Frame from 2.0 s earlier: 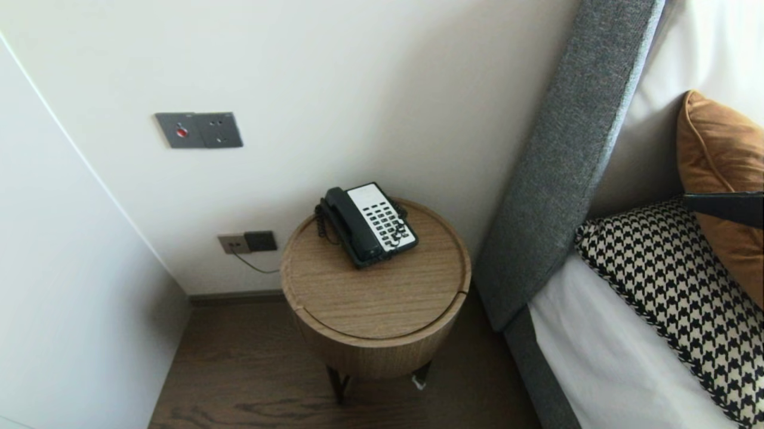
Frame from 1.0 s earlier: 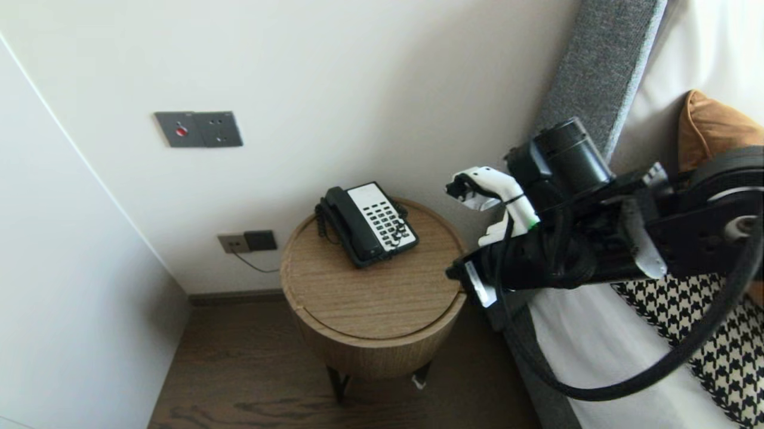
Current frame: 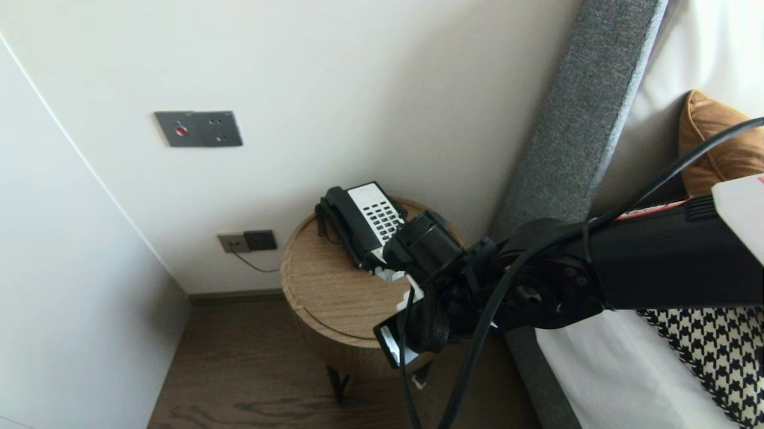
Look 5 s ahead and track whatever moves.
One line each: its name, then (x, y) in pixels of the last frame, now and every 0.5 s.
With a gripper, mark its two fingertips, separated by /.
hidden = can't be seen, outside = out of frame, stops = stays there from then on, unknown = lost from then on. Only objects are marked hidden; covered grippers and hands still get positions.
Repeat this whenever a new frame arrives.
wooden drawer with curved front: (380, 313) (380, 313) (380, 313) (380, 313) (380, 313) (380, 313) (381, 323) (383, 339) (386, 357) (389, 373) (390, 380)
black remote control: hidden hidden hidden hidden hidden hidden hidden hidden (389, 346) (392, 363) (394, 369)
robot's right gripper: (389, 336)/(391, 335) (382, 338)/(383, 337) (376, 341)/(378, 340) (374, 340)/(376, 339) (376, 333)/(378, 332) (376, 337)/(378, 336) (377, 350)/(379, 349) (374, 367)/(375, 366) (371, 395)/(373, 393) (368, 427)/(369, 425) outside

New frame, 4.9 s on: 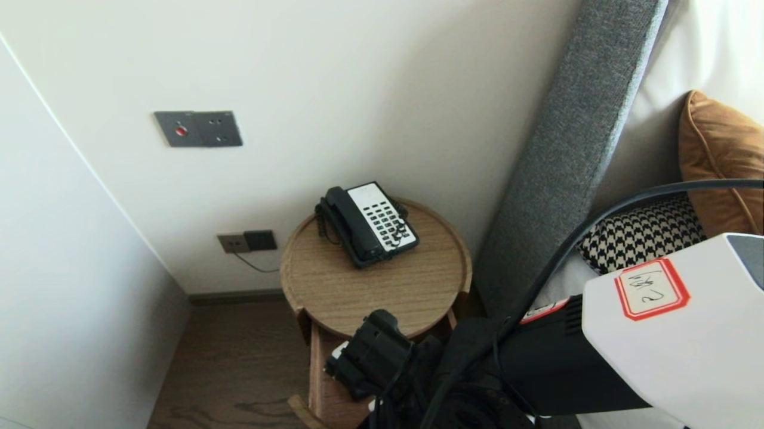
robot's right gripper: outside outside outside (369, 416)/(371, 415) (371, 402)/(373, 401) (379, 400)/(380, 399) (392, 396)/(393, 394) (409, 401)/(411, 399) (426, 357)/(427, 355) (424, 349)/(424, 347) (404, 366)/(405, 364)

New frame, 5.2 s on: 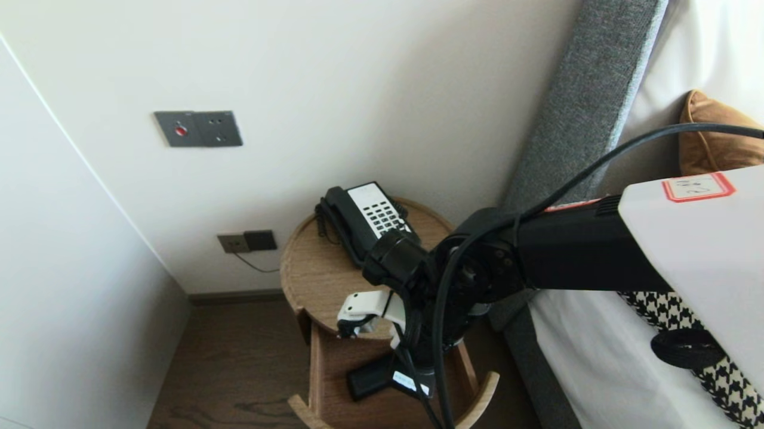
wooden drawer with curved front: (390, 380) (390, 380) (390, 380) (390, 380) (390, 380) (390, 380) (392, 385) (394, 394) stops
robot's right gripper: (399, 373)/(400, 370) (387, 386)/(390, 376) (387, 399)/(395, 355) (391, 407)/(398, 351) (387, 412)/(394, 352) (384, 424)/(390, 359) outside/(391, 370) outside/(393, 380) outside/(389, 366) (386, 427)/(393, 362) (384, 419)/(392, 357)

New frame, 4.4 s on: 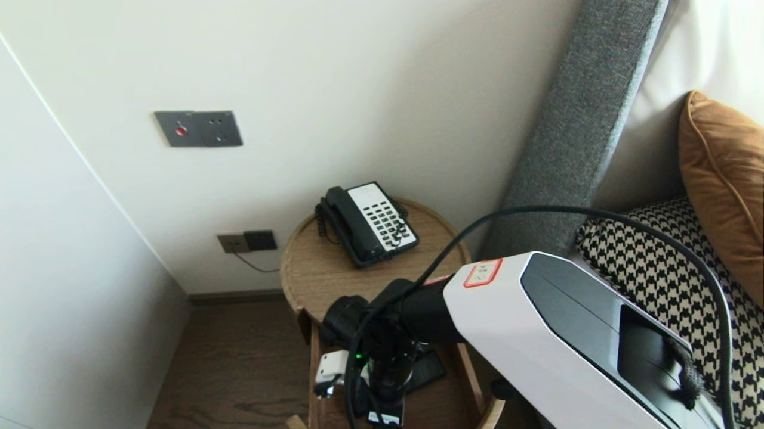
robot's right gripper: outside/(391, 364) (385, 421)/(392, 358) (387, 421)/(394, 359) (388, 418)/(395, 355) (384, 421)/(391, 357) (379, 427)/(385, 360) (379, 428)/(386, 362) outside/(385, 365) (381, 425)/(386, 371) (383, 413)/(386, 381) (382, 407)/(385, 375)

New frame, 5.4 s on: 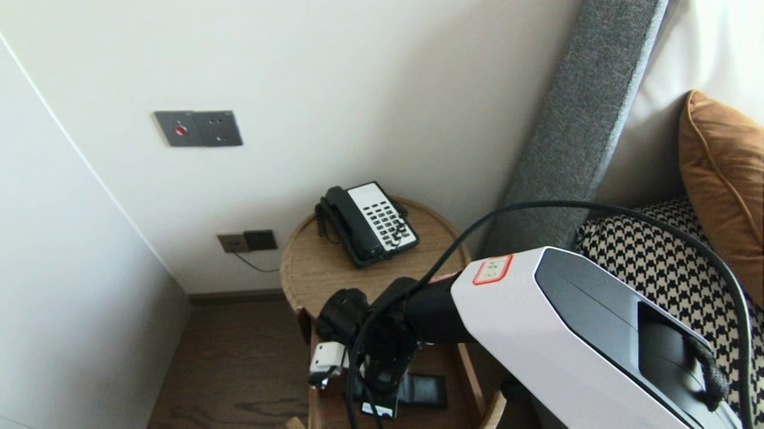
black remote control: (396, 389) (393, 385) (387, 381) (389, 374) (392, 367) (395, 360) (395, 348) (395, 336) (395, 323) (392, 314) (388, 311)
robot's right gripper: (379, 399)/(383, 367) (375, 395)/(380, 363) (368, 393)/(373, 362) (373, 383)/(379, 351) (378, 371)/(384, 338) (377, 369)/(383, 335) (385, 363)/(389, 328) (375, 345)/(379, 312) (380, 337)/(382, 305) (381, 329)/(381, 297) (373, 327)/(373, 296)

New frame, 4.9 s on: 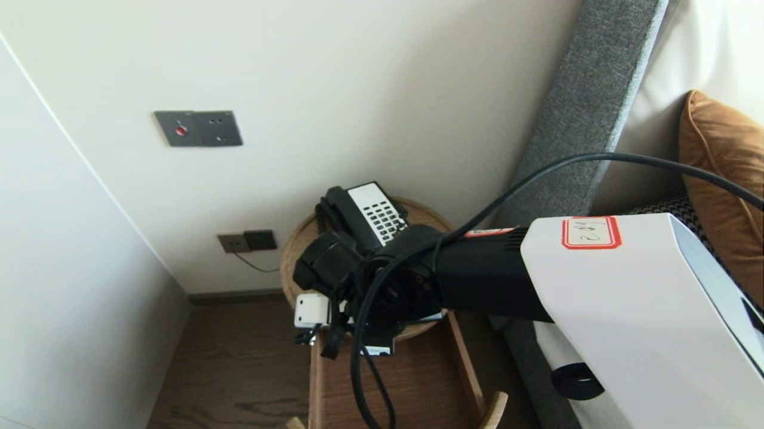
robot's right gripper: (374, 326)/(375, 294) (371, 331)/(372, 300) (372, 332)/(372, 301) (371, 330)/(372, 299) (371, 332)/(371, 302) (371, 332)/(372, 301) (373, 331)/(373, 301) (372, 337)/(373, 294) (373, 334)/(375, 281) (378, 297)/(386, 244) (415, 245)/(416, 242)

